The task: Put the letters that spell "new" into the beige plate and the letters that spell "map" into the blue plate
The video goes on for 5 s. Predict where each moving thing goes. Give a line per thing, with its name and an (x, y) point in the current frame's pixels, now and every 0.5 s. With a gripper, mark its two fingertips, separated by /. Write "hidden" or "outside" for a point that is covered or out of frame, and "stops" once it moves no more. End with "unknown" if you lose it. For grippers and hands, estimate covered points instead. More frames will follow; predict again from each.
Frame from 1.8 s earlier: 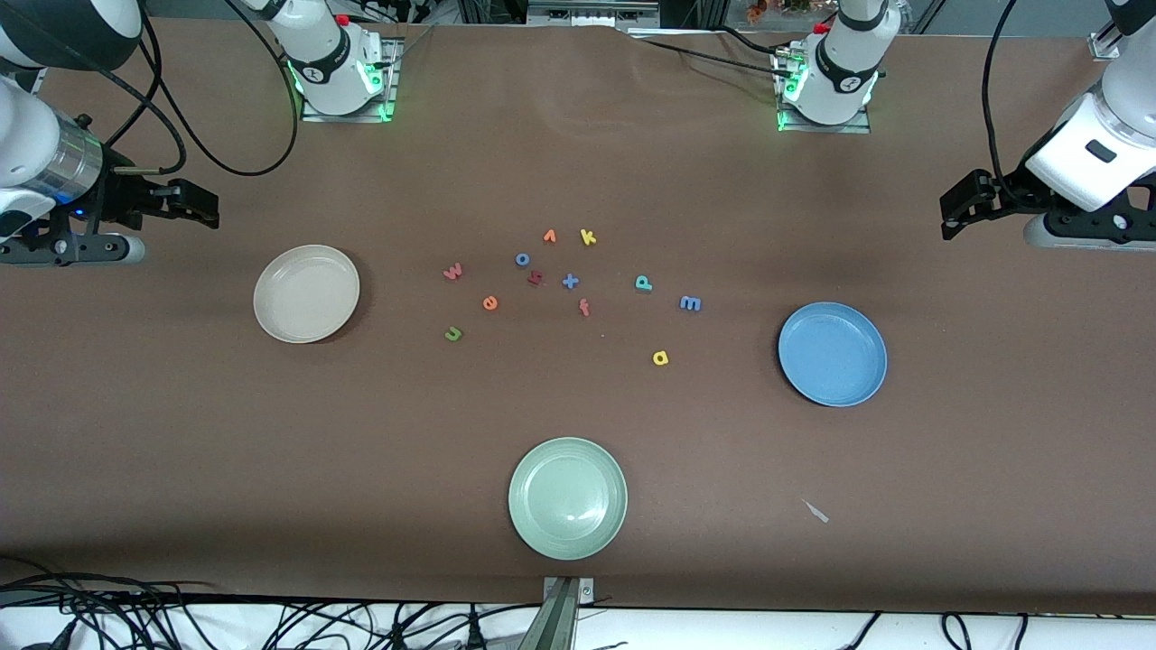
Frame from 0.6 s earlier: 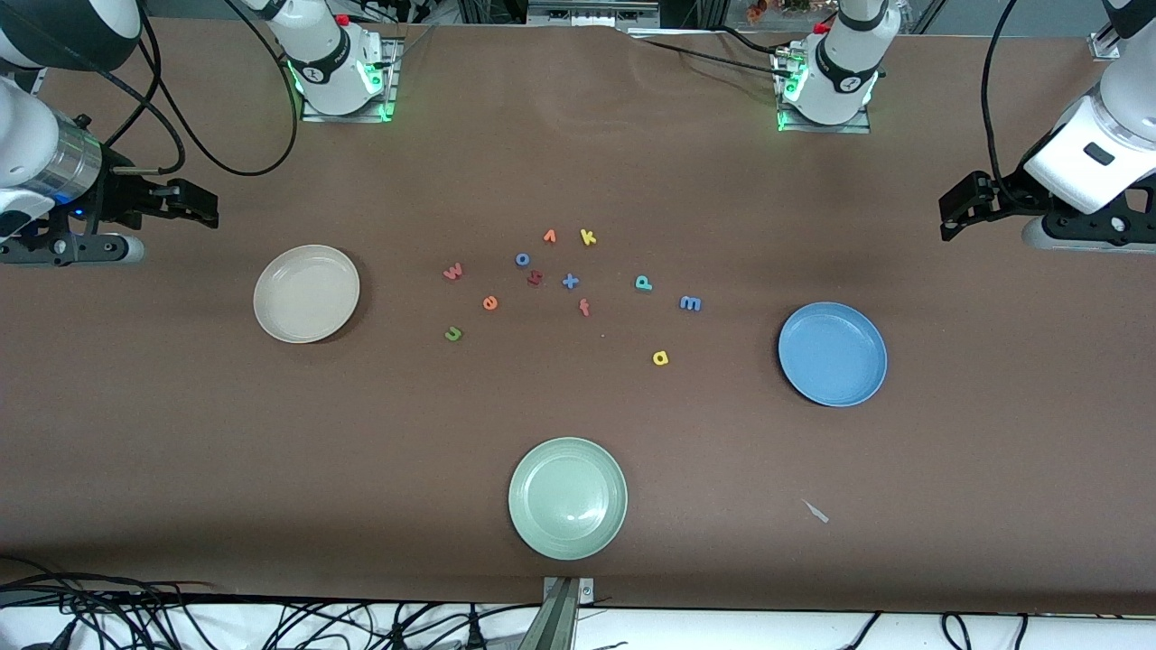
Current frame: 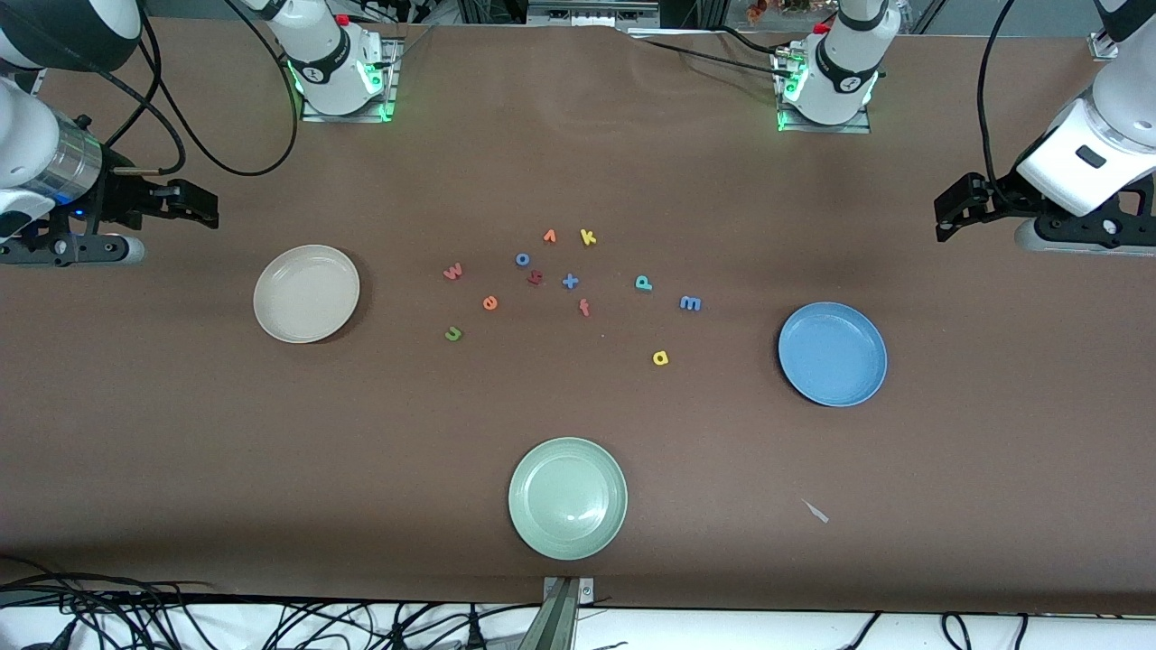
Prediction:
robot's left gripper: (940, 236)/(1016, 240) (939, 236)/(1015, 240) (937, 237)/(1012, 242) (931, 237)/(1006, 242) (927, 237)/(1001, 243) (817, 270)/(883, 280) (714, 355)/(770, 351) (647, 363)/(697, 357) (637, 357)/(685, 353) (639, 359)/(683, 355) (650, 359)/(671, 357)
robot's right gripper: (144, 224)/(214, 222) (145, 224)/(214, 223) (146, 225)/(215, 224) (151, 226)/(219, 224) (162, 230)/(230, 227) (181, 237)/(247, 231) (259, 269)/(320, 263) (347, 262)/(400, 274) (406, 249)/(444, 275) (427, 249)/(459, 280) (442, 261)/(472, 290)

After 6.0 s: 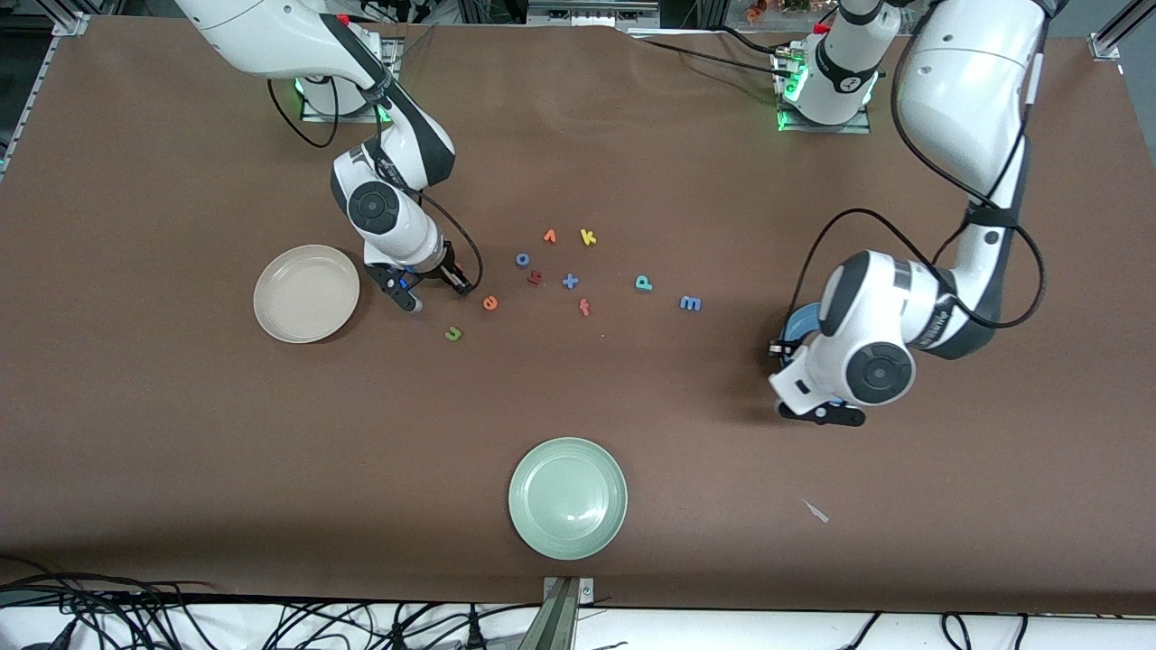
robot's left gripper: (787, 347)/(803, 349) (813, 345)/(829, 348) (803, 337)/(853, 346) (745, 320)/(795, 310) (693, 318)/(732, 289) (673, 323)/(697, 292) (678, 317)/(697, 293) (682, 311)/(692, 298) (694, 313)/(702, 303) (749, 322)/(759, 313) (819, 335)/(832, 330)
robot's right gripper: (446, 268)/(466, 288) (453, 276)/(462, 285) (446, 277)/(455, 286) (379, 282)/(391, 287) (312, 292)/(325, 294) (294, 296)/(335, 302) (335, 301)/(382, 312) (405, 310)/(448, 327) (425, 317)/(466, 336) (430, 323)/(468, 341) (441, 331)/(467, 343)

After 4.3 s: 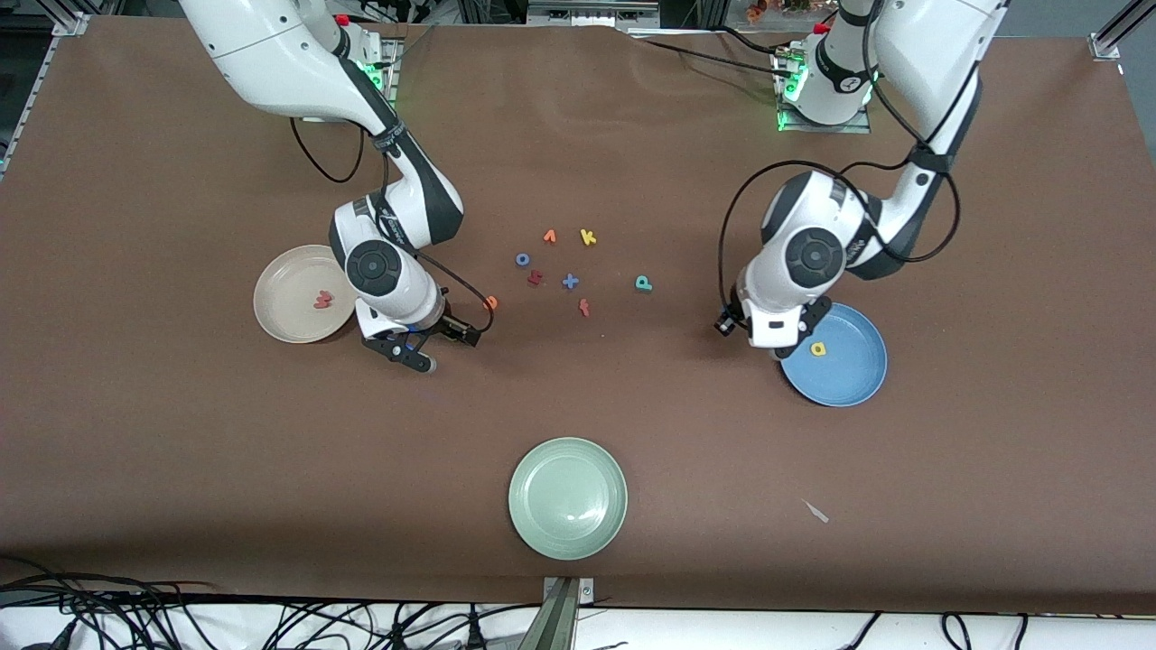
robot's left gripper: (724, 317)/(733, 308) (789, 332)/(800, 325) (847, 335)/(860, 332) (822, 339)/(859, 332) (751, 318)/(801, 310) (654, 285)/(699, 271) (633, 289)/(677, 276) (615, 284)/(658, 273) (620, 284)/(654, 275) (629, 283)/(644, 279) (636, 287)/(647, 284)
robot's right gripper: (427, 320)/(467, 339) (436, 328)/(467, 343) (445, 333)/(466, 342) (451, 335)/(462, 340) (413, 327)/(426, 330) (342, 300)/(356, 300) (309, 292)/(335, 292) (342, 287)/(389, 294) (419, 287)/(464, 301) (475, 298)/(516, 313) (477, 300)/(516, 313)

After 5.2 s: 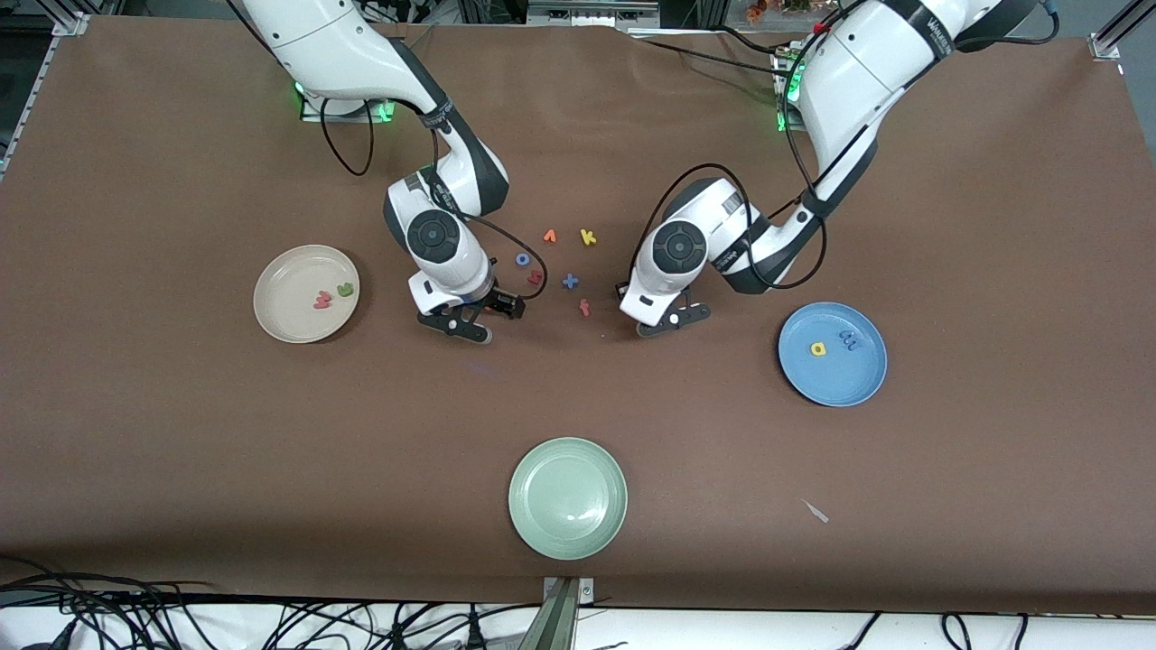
robot's left gripper: (640, 291)/(651, 288) (692, 305)/(705, 301) (780, 338)/(794, 336) (813, 362)/(826, 360) (802, 368)/(833, 364) (810, 361)/(866, 356) (847, 315)/(916, 315) (919, 266)/(995, 274) (946, 232)/(1027, 239) (952, 227)/(1026, 232) (956, 228)/(1031, 233)
robot's right gripper: (473, 301)/(511, 313) (479, 305)/(503, 311) (482, 306)/(496, 309) (475, 307)/(488, 309) (377, 306)/(392, 306) (319, 294)/(333, 291) (286, 279)/(331, 272) (257, 249)/(315, 240) (238, 241)/(300, 231) (189, 238)/(255, 227) (143, 240)/(212, 233)

